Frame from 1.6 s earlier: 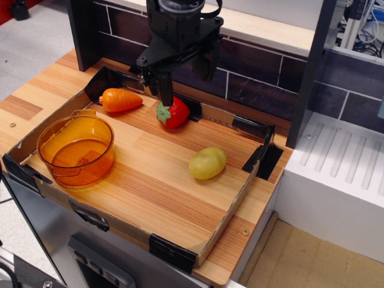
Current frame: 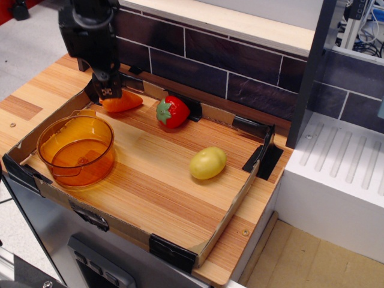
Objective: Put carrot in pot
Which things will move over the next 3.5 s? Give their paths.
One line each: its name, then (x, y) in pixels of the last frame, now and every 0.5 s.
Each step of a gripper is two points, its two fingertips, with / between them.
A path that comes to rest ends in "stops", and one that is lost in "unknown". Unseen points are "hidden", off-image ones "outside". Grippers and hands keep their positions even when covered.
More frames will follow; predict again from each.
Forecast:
orange toy carrot: (121, 100) (120, 102) (122, 106) (121, 91) (121, 77) (92, 94) (73, 146) (80, 142)
black robot gripper: (111, 99)/(110, 78) (128, 119)/(118, 90) (127, 124)/(122, 103) (123, 108)/(118, 88) (119, 92)/(115, 73) (85, 110)/(87, 87) (70, 152)/(78, 120) (83, 137)/(81, 112)

